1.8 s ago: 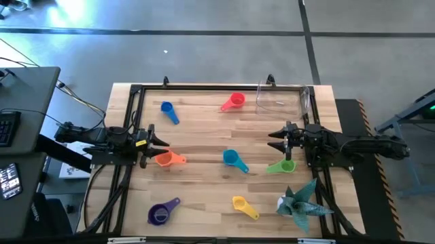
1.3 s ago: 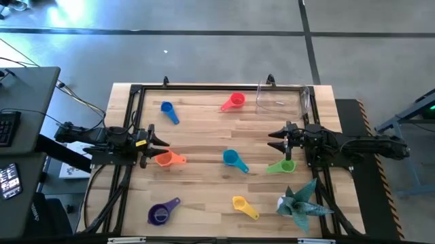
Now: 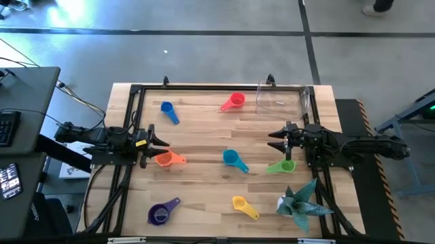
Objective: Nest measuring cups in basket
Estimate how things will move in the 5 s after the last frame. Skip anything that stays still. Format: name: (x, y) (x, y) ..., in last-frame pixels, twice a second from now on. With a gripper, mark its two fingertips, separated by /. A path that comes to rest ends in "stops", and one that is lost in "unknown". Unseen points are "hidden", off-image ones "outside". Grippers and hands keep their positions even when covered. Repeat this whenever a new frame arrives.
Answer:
robot's left gripper: (169, 146)/(169, 151) (169, 146)/(169, 151) (169, 145)/(168, 150) (162, 133)/(160, 137) (165, 126)/(165, 130) (160, 127)/(160, 131) (156, 133)/(156, 137) (158, 152)/(159, 156) (156, 172)/(157, 176) (149, 187)/(150, 192) (147, 192)/(149, 197)

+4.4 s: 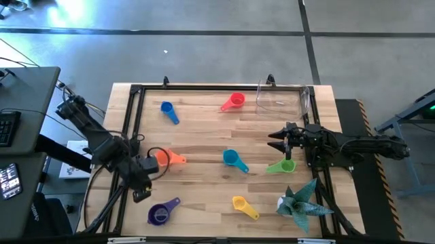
purple measuring cup: (162, 212) (162, 212) (162, 212) (162, 212) (162, 212) (162, 212) (163, 211) (169, 202) (187, 172) (195, 145) (197, 133)
robot's left gripper: (150, 185)/(151, 190) (147, 191)/(149, 196) (148, 193)/(150, 198) (149, 196)/(153, 202) (154, 201)/(158, 207) (153, 202)/(156, 208) (155, 205)/(155, 205) (162, 198)/(162, 198) (181, 168)/(181, 168) (189, 137)/(189, 137) (189, 126)/(189, 126)

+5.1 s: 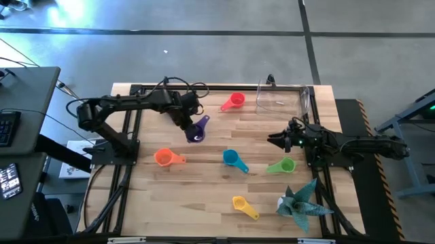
purple measuring cup: (197, 131) (198, 134) (199, 138) stops
robot's left gripper: (189, 127)/(189, 127) (193, 134)/(193, 134) (192, 135)/(193, 136) (192, 134)/(193, 136) (196, 123)/(197, 125) (187, 106)/(188, 108) (180, 97)/(181, 99) stops
robot's right gripper: (267, 140)/(268, 136) (267, 139)/(268, 136) (267, 138)/(268, 136) (267, 136)/(268, 134) (269, 128)/(268, 127) (275, 111)/(275, 109) (256, 106)/(260, 103) (240, 95)/(247, 93) (227, 97)/(235, 96) (226, 105)/(231, 100) (232, 106)/(235, 99)

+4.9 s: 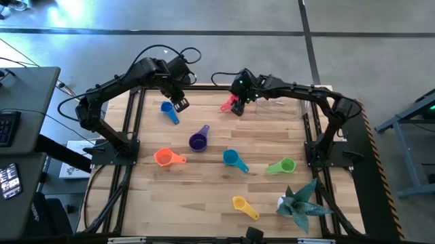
red measuring cup: (235, 102) (235, 102) (235, 102) (235, 101) (235, 101) (235, 99) (235, 96) (236, 92) stops
robot's left gripper: (180, 96)/(181, 98) (180, 96)/(181, 98) (180, 96)/(181, 98) (180, 96)/(181, 98) (180, 96)/(181, 98) (175, 101)/(176, 103) (175, 115)/(175, 117) (178, 128)/(179, 129) (179, 135)/(180, 136) (181, 137)/(182, 139) (182, 138)/(183, 140)
robot's right gripper: (231, 105)/(235, 98) (234, 109)/(235, 101) (236, 111)/(238, 103) (237, 112)/(238, 105) (236, 115)/(237, 114) (231, 114)/(231, 114) (231, 107)/(231, 107) (229, 99)/(229, 99) (232, 96)/(232, 96) stops

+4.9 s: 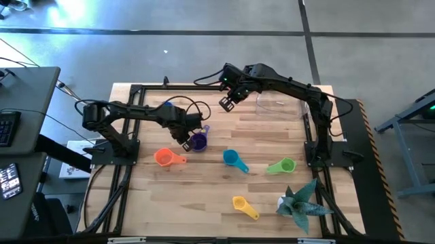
purple measuring cup: (199, 140) (202, 139) (205, 139) (212, 138) stops
red measuring cup: (238, 91) (238, 91) (238, 91) (238, 91) (238, 95) (231, 105) (223, 114) (217, 123) (214, 130) (213, 133) (213, 135)
robot's left gripper: (182, 138)/(183, 140) (183, 140)/(185, 142) (192, 142)/(193, 144) (199, 145)/(200, 146) (193, 143)/(194, 144) (188, 130)/(189, 131) (175, 123)/(176, 124) (169, 123)/(170, 125) stops
robot's right gripper: (232, 98)/(233, 98) (232, 98)/(232, 98) (232, 98)/(232, 98) (233, 98)/(233, 98) (233, 102)/(233, 102) (228, 113)/(228, 113) (219, 121)/(219, 121) (210, 129)/(210, 129) (205, 131)/(205, 131) (206, 133)/(206, 133) (207, 135)/(207, 135)

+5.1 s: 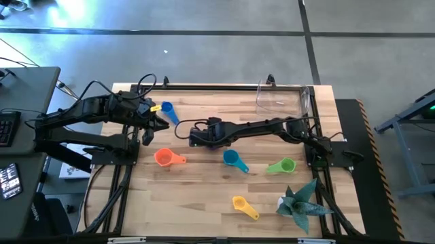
robot's right gripper: (207, 136)/(207, 136) (206, 136)/(209, 136) (203, 134)/(207, 134) (203, 131)/(206, 130) (203, 135)/(207, 134) (206, 142)/(209, 140) (207, 144)/(210, 143) (206, 143)/(209, 141) (203, 138)/(206, 136) (204, 138)/(207, 136) (206, 142)/(209, 140)

